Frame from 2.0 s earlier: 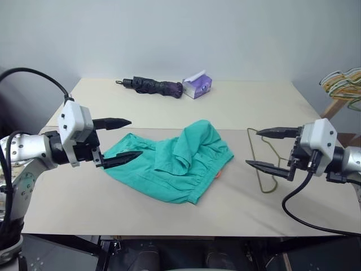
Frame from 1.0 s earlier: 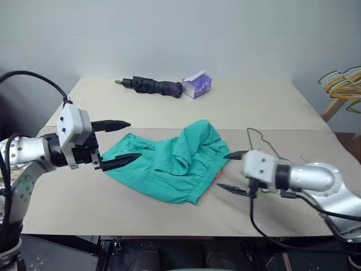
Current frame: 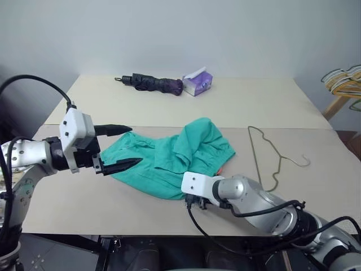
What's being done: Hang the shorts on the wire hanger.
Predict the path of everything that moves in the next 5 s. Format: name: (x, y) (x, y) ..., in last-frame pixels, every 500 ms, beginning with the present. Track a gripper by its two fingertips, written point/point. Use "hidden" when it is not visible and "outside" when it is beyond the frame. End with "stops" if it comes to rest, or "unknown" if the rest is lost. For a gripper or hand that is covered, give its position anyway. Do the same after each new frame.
teal shorts: (175, 160) (180, 161) (187, 167) (192, 168) (194, 167) (191, 122) (188, 78) (183, 110) (174, 148) (170, 162) (166, 173)
olive green wire hanger: (270, 160) (270, 159) (263, 155) (264, 158) (261, 156) (260, 156) (260, 155) (248, 151) (241, 150) (246, 151) (250, 151)
left gripper: (133, 129)/(143, 159) (137, 138)/(145, 167) (134, 177)/(128, 206) (139, 173)/(133, 191) (143, 174)/(142, 177) (133, 114)/(133, 117) (123, 54)/(123, 57) (136, 108)/(135, 111) (123, 186)/(122, 191) (117, 211)/(117, 217) (111, 234)/(110, 241)
right gripper: (192, 194)/(190, 198) (212, 184)/(210, 188) (237, 177)/(237, 180) (237, 178)/(237, 181) (237, 178)/(237, 181) (242, 127)/(241, 130) (246, 76)/(245, 79) (235, 105)/(234, 109) (223, 145)/(225, 150) (221, 160)/(223, 165) (219, 174)/(222, 181)

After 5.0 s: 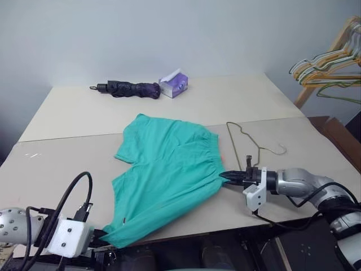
teal shorts: (166, 173) (172, 181) (172, 181) (170, 182) (166, 182) (153, 185) (146, 187) (144, 187) (145, 187) (147, 187) (157, 184)
olive green wire hanger: (250, 151) (256, 152) (256, 152) (254, 151) (259, 124) (236, 97) (221, 104) (221, 104) (210, 103) (203, 115) (205, 121)
left gripper: (111, 234)/(110, 241) (104, 195)/(96, 235) (154, 123)/(157, 155) (164, 123)/(166, 154) (171, 103)/(178, 130) (175, 84)/(184, 106) (186, 116)/(189, 136) (185, 132)/(185, 135) (179, 131)/(178, 133) (169, 134)/(169, 137) (169, 137)/(169, 139)
right gripper: (219, 174)/(222, 181) (239, 168)/(240, 194) (270, 167)/(258, 175) (261, 168)/(257, 175) (269, 151)/(268, 155) (270, 105)/(270, 109) (253, 105)/(253, 108) (253, 104)/(252, 108) (246, 102)/(244, 112) (244, 110)/(237, 141) (236, 130)/(232, 154)

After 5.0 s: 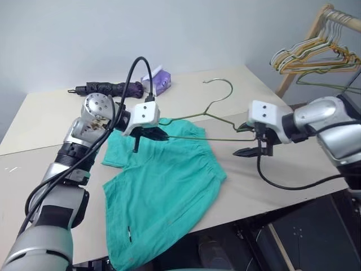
teal shorts: (157, 184) (158, 184) (159, 183) (163, 183) (167, 182) (169, 182) (173, 181) (176, 180) (178, 171) (171, 172) (163, 179)
olive green wire hanger: (205, 121) (208, 123) (212, 124) (257, 146) (257, 154) (255, 154) (243, 147) (231, 141) (232, 122) (220, 117) (201, 126)
left gripper: (169, 137)/(169, 139) (169, 131)/(169, 140) (170, 125)/(169, 141) (152, 120)/(157, 146) (156, 120)/(160, 148) (155, 125)/(160, 151) (152, 126)/(157, 153) (151, 128)/(156, 155) (152, 116)/(158, 144) (155, 114)/(160, 140) (159, 118)/(162, 143)
right gripper: (236, 130)/(232, 154) (235, 139)/(233, 152) (235, 148)/(234, 151) (267, 177)/(266, 180) (263, 185)/(263, 187) (263, 188)/(263, 190) (253, 178)/(252, 181) (243, 168)/(243, 171) (250, 147)/(250, 149) (241, 141)/(241, 143) (228, 147)/(228, 150)

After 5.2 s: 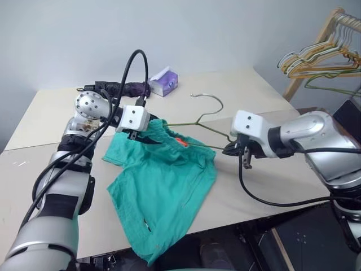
teal shorts: (160, 182) (160, 182) (159, 181) (157, 181) (154, 182) (154, 182) (154, 182) (159, 180) (168, 177) (171, 177) (171, 177)
olive green wire hanger: (193, 129) (192, 125) (187, 122) (183, 118) (185, 116) (185, 115) (184, 116) (183, 116) (177, 119) (170, 128) (167, 136)
left gripper: (160, 120)/(162, 143) (156, 133)/(157, 137) (153, 136)/(154, 139) (151, 137)/(152, 140) (152, 136)/(153, 139) (152, 136)/(154, 139) (152, 137)/(153, 139) (151, 136)/(152, 139) (146, 137)/(147, 140) (138, 143)/(140, 145) (134, 145)/(135, 148)
right gripper: (223, 150)/(222, 152) (226, 142)/(223, 150) (245, 129)/(234, 145) (248, 134)/(231, 148) (208, 152)/(199, 160) (200, 156)/(192, 161) (200, 158)/(191, 163) (199, 155)/(197, 158) (214, 147)/(212, 150) (218, 148)/(217, 151) (217, 152)/(216, 154)

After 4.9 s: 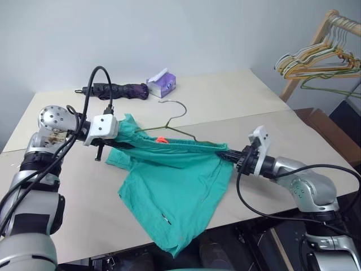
teal shorts: (171, 177) (173, 178) (184, 176) (190, 174) (195, 170) (196, 169) (207, 174) (251, 163) (295, 153) (330, 145) (328, 149)
olive green wire hanger: (166, 134) (170, 143) (184, 129) (189, 127) (193, 123) (207, 117) (248, 123) hidden hidden hidden hidden
left gripper: (134, 145)/(135, 147) (133, 147)/(134, 150) (150, 142)/(151, 145) (154, 140)/(155, 143) (157, 132)/(160, 139) (156, 104)/(165, 125) (153, 59)/(168, 82) (160, 51)/(175, 75) (168, 44)/(181, 68) (172, 41)/(185, 64) (168, 46)/(182, 70)
right gripper: (217, 151)/(215, 154) (221, 152)/(219, 155) (236, 119)/(226, 134) (234, 122)/(227, 136) (220, 138)/(218, 141) (229, 148)/(227, 150) (254, 163)/(253, 165) outside outside outside outside

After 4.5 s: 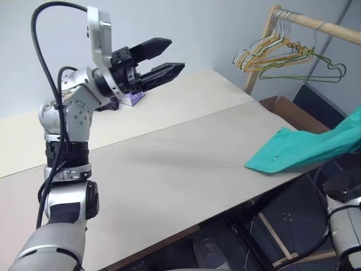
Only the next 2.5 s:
teal shorts: (330, 145) (328, 149) (326, 152) (325, 159) (335, 187) (347, 206)
left gripper: (172, 41)/(185, 64) (168, 46)/(182, 70) (164, 51)/(179, 75) (148, 74)/(166, 98) (139, 115)/(155, 140) (135, 121)/(151, 146)
right gripper: outside outside outside outside (258, 89)/(239, 106) (239, 105)/(227, 125)

